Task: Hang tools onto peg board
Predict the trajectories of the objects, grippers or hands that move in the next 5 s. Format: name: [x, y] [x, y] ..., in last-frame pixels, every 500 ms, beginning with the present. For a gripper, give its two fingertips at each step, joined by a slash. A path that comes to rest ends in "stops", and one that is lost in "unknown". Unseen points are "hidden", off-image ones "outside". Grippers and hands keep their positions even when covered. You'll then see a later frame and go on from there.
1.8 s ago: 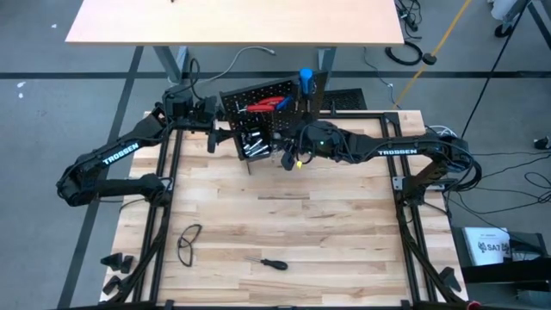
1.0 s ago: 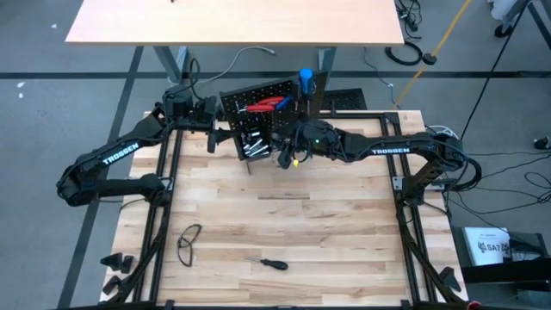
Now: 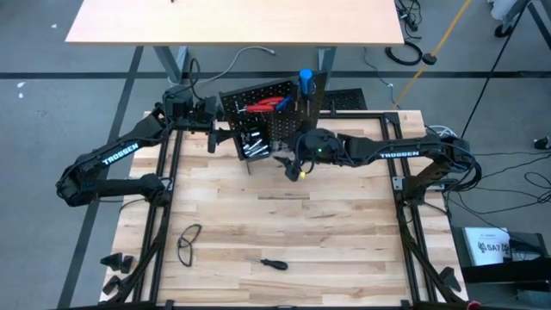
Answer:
black-handled screwdriver: [269, 263] [269, 263] [269, 263] [269, 263] [269, 263] [269, 263] [269, 263] [269, 263] [269, 263] [268, 255] [263, 244]
robot's left gripper: [240, 120]/[241, 133] [237, 118]/[238, 132] [231, 130]/[231, 144] [222, 143]/[224, 157] [226, 175]/[225, 188] [228, 221]/[221, 236] [239, 245]/[231, 260] [253, 249]/[247, 264] [259, 258]/[255, 267] [257, 257]/[257, 257] [254, 237]/[254, 237]
robot's right gripper: [274, 156]/[280, 141] [278, 185]/[281, 168] [282, 225]/[283, 208] [272, 252]/[274, 236] [278, 270]/[280, 252] [278, 271]/[279, 253] [276, 265]/[277, 247] [273, 259]/[275, 242] [276, 269]/[280, 251] [277, 276]/[281, 259] [274, 257]/[283, 239]

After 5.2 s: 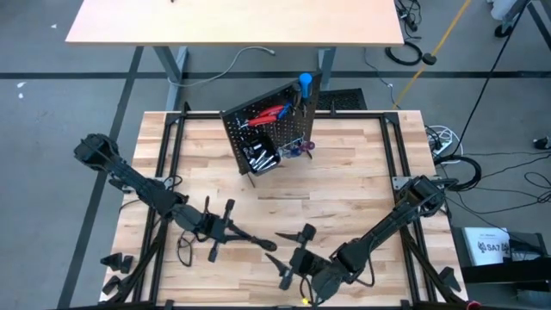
black-handled screwdriver: [260, 242] [252, 236] [244, 224] [237, 214] [236, 214] [240, 209] [246, 201] [251, 192] [255, 185] [257, 182] [257, 177]
robot's left gripper: [250, 238]/[250, 239] [249, 234]/[249, 234] [240, 224]/[240, 225] [231, 212]/[231, 213] [234, 213]/[234, 214] [236, 210]/[235, 212] [241, 191]/[240, 201] [229, 172]/[230, 182] stops
robot's right gripper: [268, 253]/[277, 234] [257, 248]/[263, 229] [247, 237]/[252, 217] [244, 229]/[250, 209] [239, 224]/[243, 205] [240, 217]/[242, 208] [255, 204]/[259, 197] [254, 188]/[259, 183] [255, 189]/[260, 184] [255, 186]/[261, 181] [255, 180]/[260, 176]

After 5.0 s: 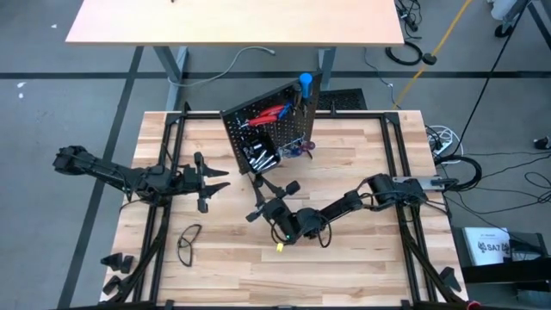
black-handled screwdriver: [257, 177] [260, 173] [260, 172] [260, 170] [261, 169] [263, 168] [266, 167] [269, 164] stops
black pegboard with tools: [273, 121] [275, 121] [275, 120] [276, 120] [277, 120] [281, 119] [284, 118] [287, 117] [288, 115] stops
purple-handled scissors: [302, 147] [304, 146] [305, 146] [305, 146] [306, 145] [309, 144] [312, 143] [315, 141] stops
robot's left gripper: [229, 173]/[230, 183] [229, 173]/[230, 183] [229, 173]/[230, 183] [229, 173]/[230, 183] [229, 174]/[230, 183] [229, 174]/[230, 183] [229, 174]/[230, 183] [229, 174]/[230, 183] [229, 174]/[230, 183] [229, 175]/[231, 184] [236, 151]/[238, 160]
robot's right gripper: [255, 180]/[260, 176] [259, 174]/[265, 171] [257, 174]/[262, 171] [256, 171]/[262, 168] [260, 168]/[266, 166] [265, 167]/[271, 165] [268, 163]/[274, 161] stops

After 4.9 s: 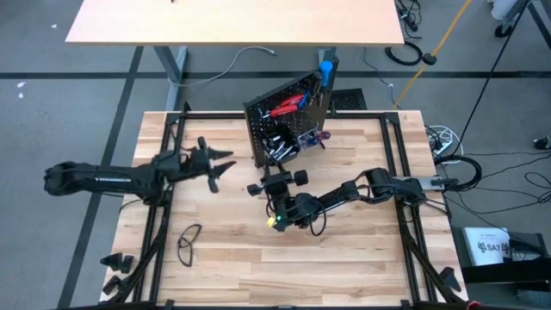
robot's left gripper: [233, 154]/[236, 162] [249, 142]/[251, 150] [255, 141]/[257, 149] [260, 153]/[261, 158] stops

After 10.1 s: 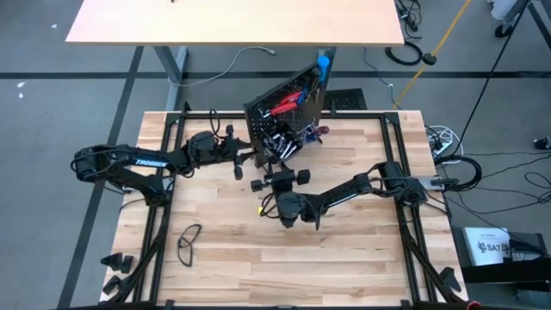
black-handled screwdriver: [273, 157] [275, 159] [271, 161] [270, 159] [271, 166] [272, 172] stops
robot's right gripper: [271, 158]/[278, 157] [273, 160]/[280, 158] [270, 163]/[276, 160] [268, 159]/[274, 157] [267, 159]/[272, 156] [258, 166]/[275, 156] [258, 189]/[274, 174] [285, 222]/[296, 205] [274, 198]/[282, 183] [267, 189]/[274, 174] [268, 182]/[273, 173]

